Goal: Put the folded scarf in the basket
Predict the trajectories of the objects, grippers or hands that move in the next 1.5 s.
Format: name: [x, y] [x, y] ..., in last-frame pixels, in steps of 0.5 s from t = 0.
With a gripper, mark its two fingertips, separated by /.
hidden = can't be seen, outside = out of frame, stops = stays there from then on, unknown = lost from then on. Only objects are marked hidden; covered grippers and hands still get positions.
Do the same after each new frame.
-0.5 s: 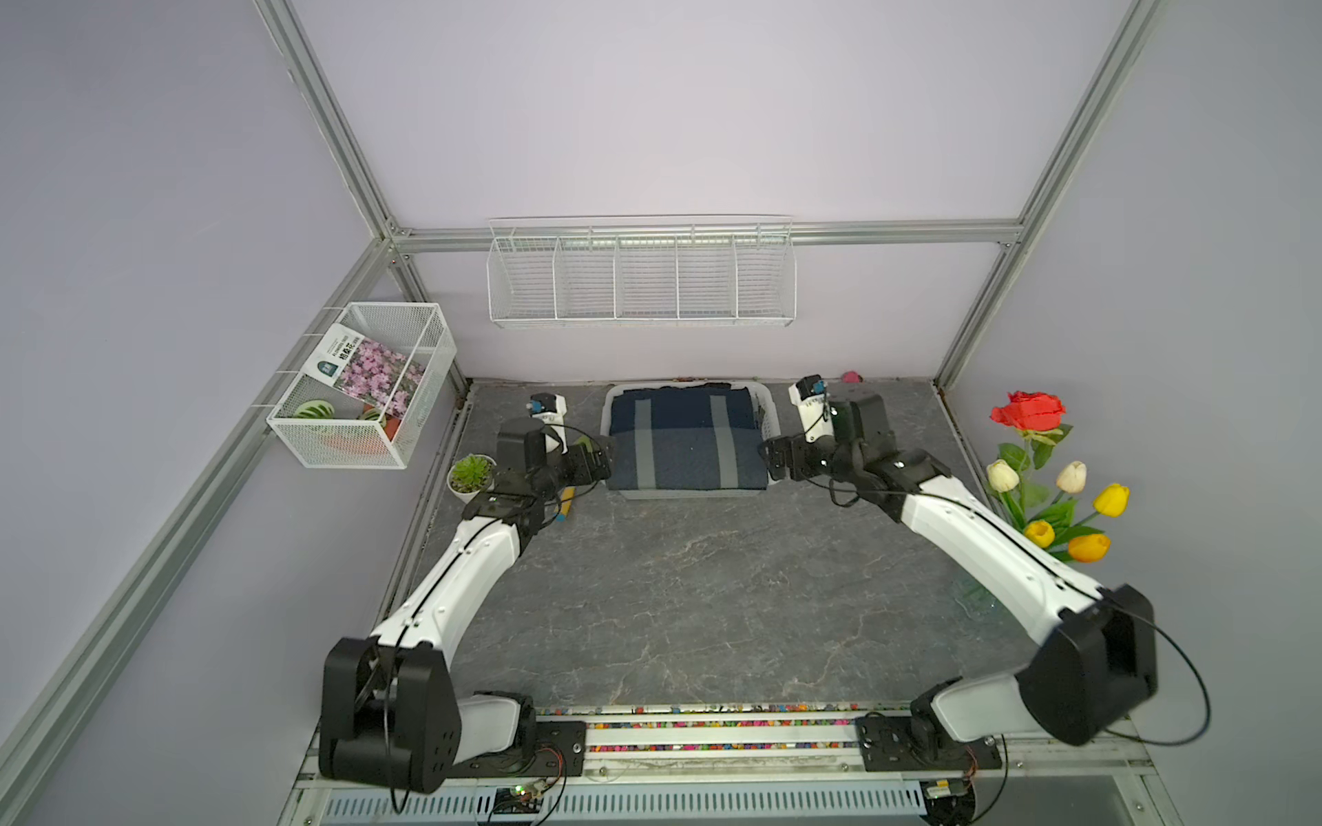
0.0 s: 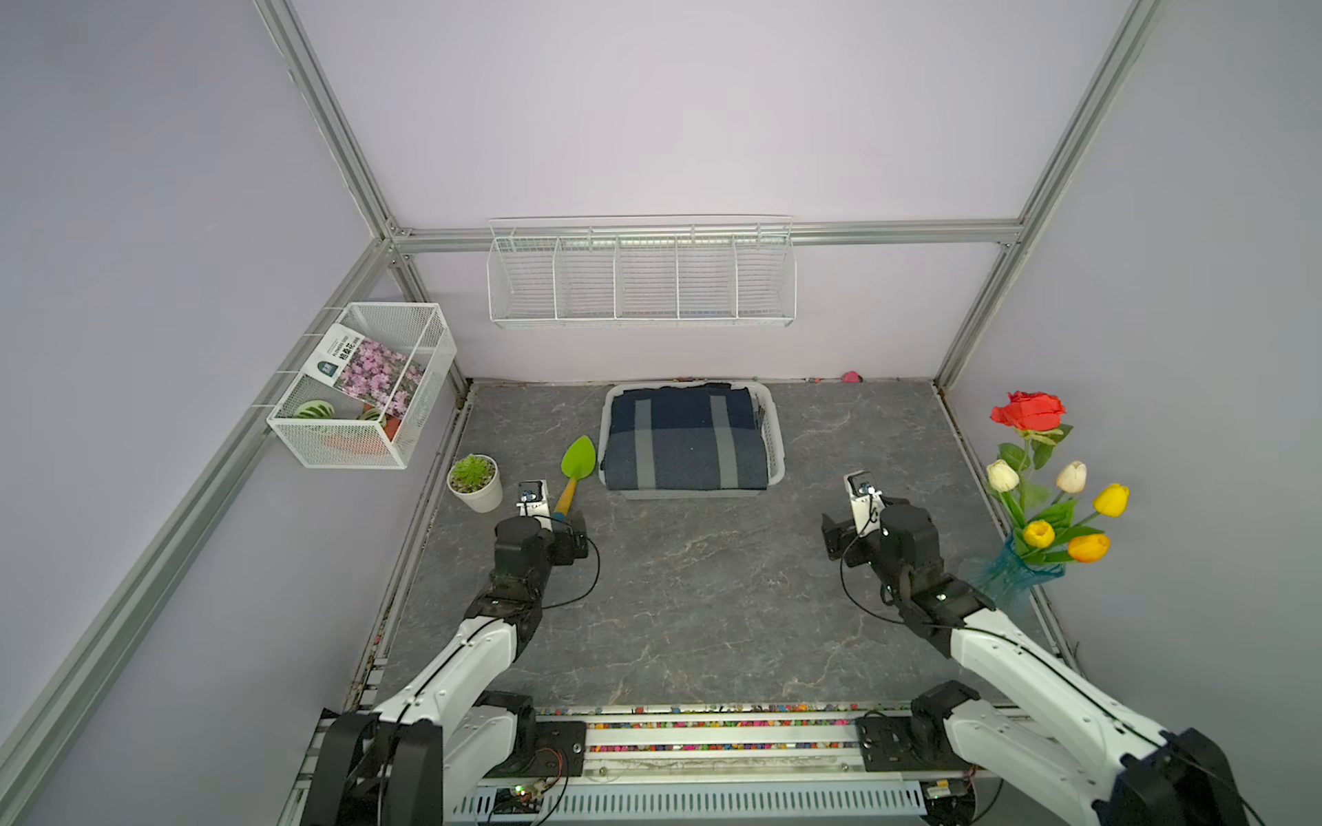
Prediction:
robot's left gripper: [526, 516]/[579, 514] [497, 497]/[551, 489] [496, 492]/[548, 482] unknown
robot's right gripper: [826, 516]/[878, 499] [842, 500]/[893, 495] [855, 489]/[906, 490] unknown

